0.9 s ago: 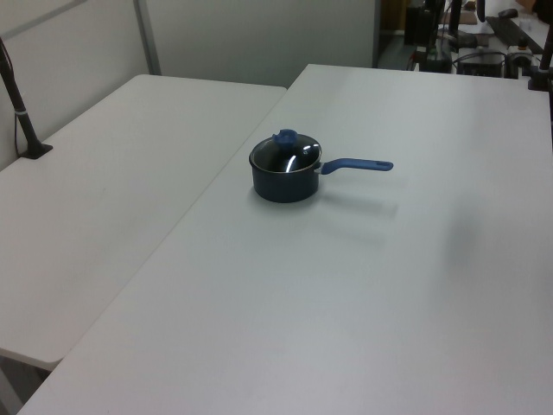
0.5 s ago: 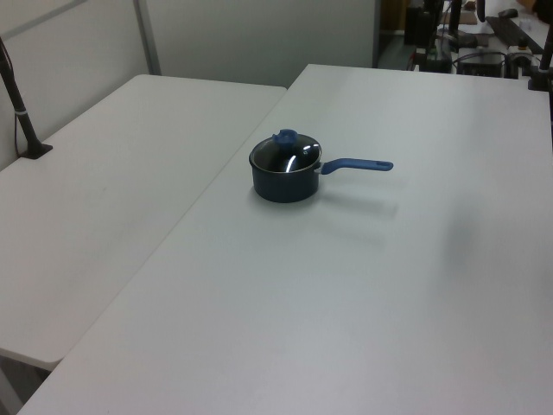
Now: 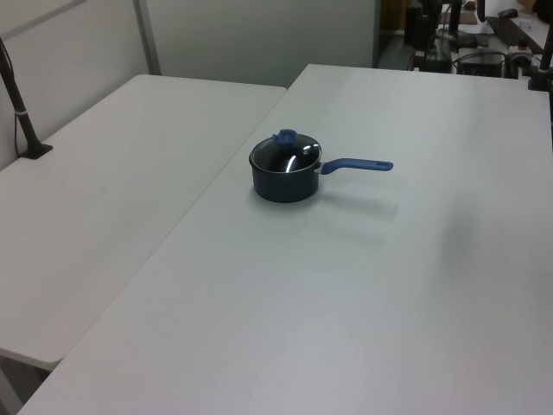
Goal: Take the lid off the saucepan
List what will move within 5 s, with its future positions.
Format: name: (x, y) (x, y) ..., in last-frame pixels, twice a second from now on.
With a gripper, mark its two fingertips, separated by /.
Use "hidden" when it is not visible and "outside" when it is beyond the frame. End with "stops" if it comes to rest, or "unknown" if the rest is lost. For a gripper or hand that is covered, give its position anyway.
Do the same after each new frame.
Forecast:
glass lid with blue knob: (285, 152) (285, 152) (285, 152) (285, 152) (285, 152) (285, 152) (282, 148) (299, 124) (359, 104) (424, 111) (436, 148)
gripper: (427, 48)/(418, 66) (404, 62)/(398, 80) (338, 90)/(316, 103) (312, 122)/(285, 133) (304, 127)/(275, 134) (297, 142)/(271, 149) (291, 142)/(272, 147) (297, 108)/(278, 113) (361, 86)/(349, 98) (424, 98)/(421, 113) (446, 139)/(446, 153)

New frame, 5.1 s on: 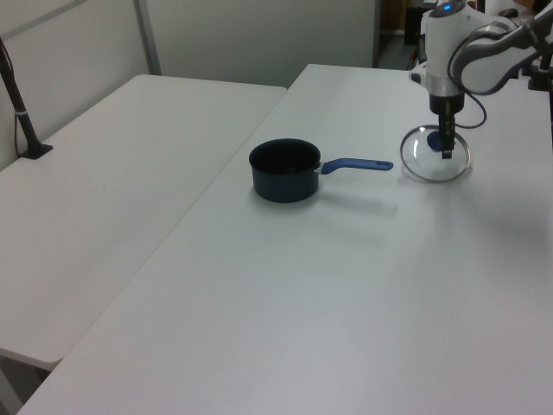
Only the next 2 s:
glass lid with blue knob: (435, 153) (431, 174) stops
gripper: (446, 142)/(447, 157) (451, 165)/(453, 176) (445, 136)/(448, 159) (428, 46)/(417, 62) (414, 43)/(401, 57)

